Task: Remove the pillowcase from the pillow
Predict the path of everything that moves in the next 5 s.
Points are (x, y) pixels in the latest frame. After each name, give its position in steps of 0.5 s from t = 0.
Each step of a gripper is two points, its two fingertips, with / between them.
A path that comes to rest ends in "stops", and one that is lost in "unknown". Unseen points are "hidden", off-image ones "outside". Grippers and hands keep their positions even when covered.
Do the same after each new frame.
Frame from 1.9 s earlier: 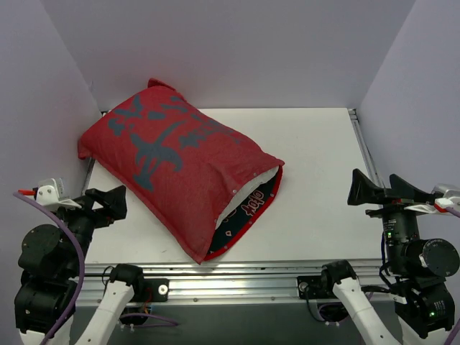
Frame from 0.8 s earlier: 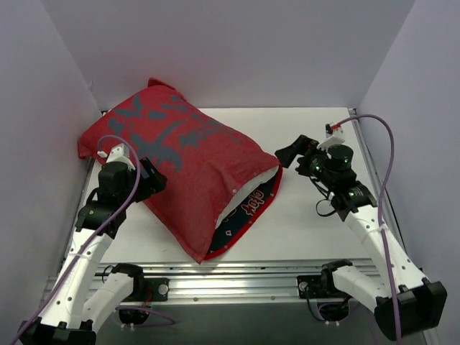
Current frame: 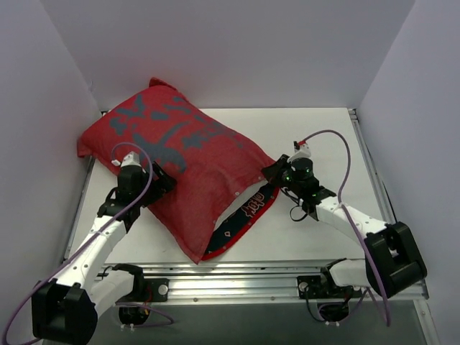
red patterned pillowcase: (182, 165) (187, 166) (189, 167) (189, 167) (189, 167) (189, 166) (188, 165) (188, 165) (187, 164) (191, 163) (191, 160)
white pillow: (179, 160) (184, 161) (185, 162) (185, 162) (185, 162) (185, 162) (185, 162) (185, 162) (185, 162) (193, 162) (193, 160)
robot's left gripper: (158, 193)/(175, 181) (166, 184)/(186, 177) (198, 188)/(220, 201) (224, 183)/(244, 202) (227, 180)/(247, 197) (220, 173)/(234, 183) (218, 167)/(229, 175) (216, 168)/(227, 175) (208, 175)/(219, 181) (187, 180)/(198, 185) (174, 183)/(199, 187)
robot's right gripper: (263, 170)/(263, 170) (269, 166)/(275, 168) (274, 164)/(293, 168) (279, 175)/(298, 179) (278, 176)/(297, 181) (269, 183)/(285, 187) (243, 192)/(259, 197) (233, 197)/(246, 203) (237, 197)/(237, 197) (248, 188)/(249, 188) (252, 184)/(252, 184)

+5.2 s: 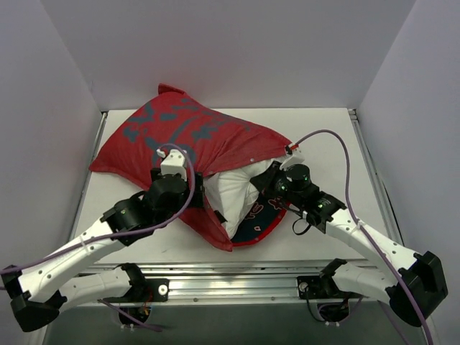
red patterned pillowcase: (191, 159) (190, 157) (190, 157) (190, 157) (191, 154) (198, 156) (213, 168) (221, 174) (227, 175) (260, 180) (271, 163)
white pillow: (193, 160) (192, 157) (192, 157) (192, 157) (196, 158) (201, 166) (211, 179) (219, 188) (222, 187) (245, 187) (257, 164)
robot's left gripper: (177, 186)/(204, 189) (189, 218)/(210, 217) (189, 229)/(201, 223) (202, 221)/(206, 218) (180, 213)/(180, 213) (169, 202)/(169, 202) (169, 205)/(171, 203) (166, 207)/(171, 203) (165, 202)/(180, 194) (195, 166)/(212, 162) (177, 134)/(199, 127)
robot's right gripper: (251, 180)/(252, 180) (248, 170)/(249, 171) (249, 169)/(249, 169) (248, 171)/(249, 171) (262, 169)/(262, 169) (258, 183)/(259, 183) (249, 231)/(253, 227) (242, 197)/(260, 181) (252, 182)/(254, 182) (251, 200)/(251, 200) (246, 174)/(246, 174)

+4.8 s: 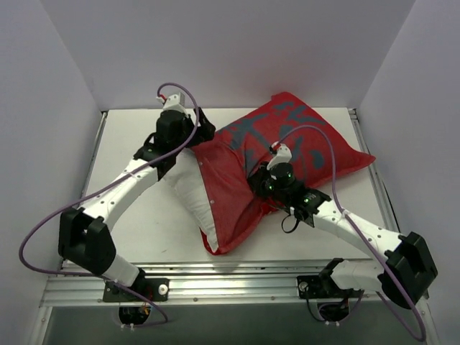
red patterned pillowcase: (271, 165) (270, 158) (268, 155) (268, 155) (267, 155) (272, 156) (281, 151) (282, 149) (282, 149) (282, 149) (277, 149)
white pillow: (257, 167) (255, 158) (253, 155) (253, 155) (252, 155) (258, 155) (266, 151) (268, 149) (268, 149) (267, 149) (252, 156)
robot's left gripper: (193, 134)/(214, 128) (170, 190)/(190, 182) (188, 213)/(202, 204) (198, 214)/(210, 205) (209, 209)/(209, 209) (218, 203)/(218, 203) (227, 188)/(227, 188) (229, 187)/(229, 187) (228, 187)/(228, 186) (226, 187)/(227, 187) (202, 188)/(202, 188)
robot's right gripper: (248, 181)/(248, 181) (244, 170)/(244, 170) (240, 168)/(240, 168) (239, 168)/(239, 168) (238, 169)/(242, 168) (252, 188)/(265, 189) (257, 200)/(269, 203) (260, 206)/(270, 210) (259, 199)/(267, 203) (264, 202)/(264, 202) (286, 184)/(286, 184)

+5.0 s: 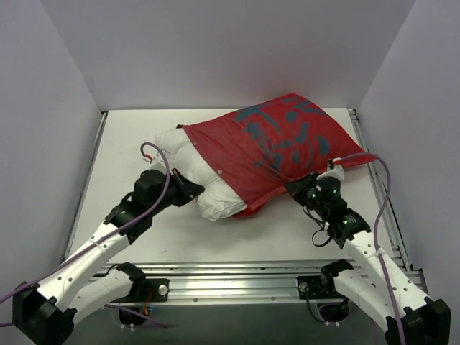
red patterned pillowcase: (277, 149) (267, 157) (262, 166) (259, 170) (259, 170) (261, 170) (267, 169) (289, 184) (284, 188) (278, 184) (275, 174)
white pillow: (252, 156) (236, 179) (236, 188) (236, 191) (236, 191) (238, 191) (241, 191) (239, 193) (231, 199) (230, 189) (229, 179)
robot's left gripper: (202, 188)/(202, 188) (181, 219)/(181, 219) (159, 206)/(180, 197) (163, 199)/(185, 189) (160, 203)/(180, 192) (171, 199)/(189, 188) (188, 190)/(188, 189) (174, 185)/(174, 185) (168, 187)/(168, 187) (170, 170)/(171, 170) (170, 157)/(171, 157)
robot's right gripper: (287, 184)/(287, 184) (296, 183)/(296, 183) (303, 155)/(322, 163) (241, 156)/(262, 151) (186, 162)/(203, 143) (193, 170)/(200, 159) (204, 162)/(204, 162) (274, 129)/(274, 129) (263, 136)/(268, 136) (256, 162)/(277, 159) (262, 165)/(278, 168)

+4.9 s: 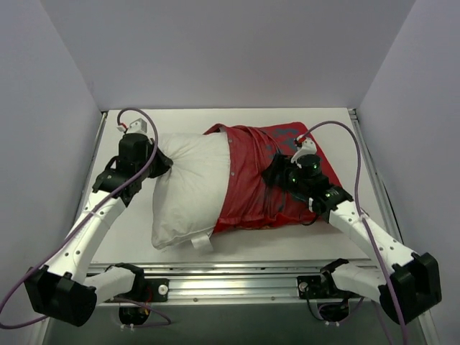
red patterned pillowcase: (277, 178) (271, 161) (266, 151) (263, 149) (262, 149) (263, 147) (263, 146) (273, 146) (287, 149) (289, 152) (290, 167)
white pillow: (230, 182) (226, 171) (222, 164) (218, 163) (218, 162) (218, 158) (218, 157) (222, 161) (228, 172) (231, 184) (226, 210)
robot's left gripper: (170, 161)/(170, 161) (151, 161)/(173, 151) (177, 210)/(198, 207) (197, 210)/(198, 210) (198, 202)/(198, 202) (196, 198)/(196, 198) (196, 196)/(196, 196) (178, 185)/(178, 185) (155, 203)/(170, 198) (164, 162)/(184, 153) (186, 194)/(204, 187)
robot's right gripper: (264, 174)/(280, 175) (255, 147)/(270, 150) (246, 145)/(263, 146) (241, 149)/(259, 149) (239, 185)/(258, 183) (247, 191)/(259, 190) (240, 185)/(255, 182) (278, 167)/(278, 167) (309, 162)/(316, 168) (265, 108)/(285, 108) (239, 162)/(257, 158)

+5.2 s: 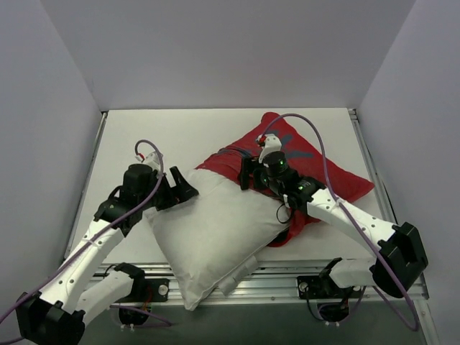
red patterned pillowcase: (290, 175) (291, 177) (291, 178) (289, 175) (296, 190) (289, 188) (274, 176) (266, 173) (255, 154) stops
white pillow: (223, 222) (219, 223) (219, 223) (219, 227) (207, 213) (199, 201) (196, 188) (189, 185) (181, 173) (180, 172) (178, 170)
robot's left gripper: (179, 199)/(197, 192) (189, 190)/(208, 180) (203, 184)/(203, 184) (195, 186)/(195, 186) (178, 174)/(178, 174) (164, 166)/(164, 166) (169, 154)/(195, 151) (180, 188)/(205, 186) (197, 176)/(221, 187) (191, 191)/(216, 202) (197, 190)/(198, 190)
robot's right gripper: (239, 178)/(257, 174) (237, 176)/(256, 173) (217, 162)/(236, 155) (216, 166)/(218, 165) (276, 135)/(276, 135) (271, 126)/(282, 128) (269, 156)/(286, 157) (254, 174)/(270, 175) (245, 153)/(262, 153) (250, 167)/(266, 166) (249, 178)/(265, 177)

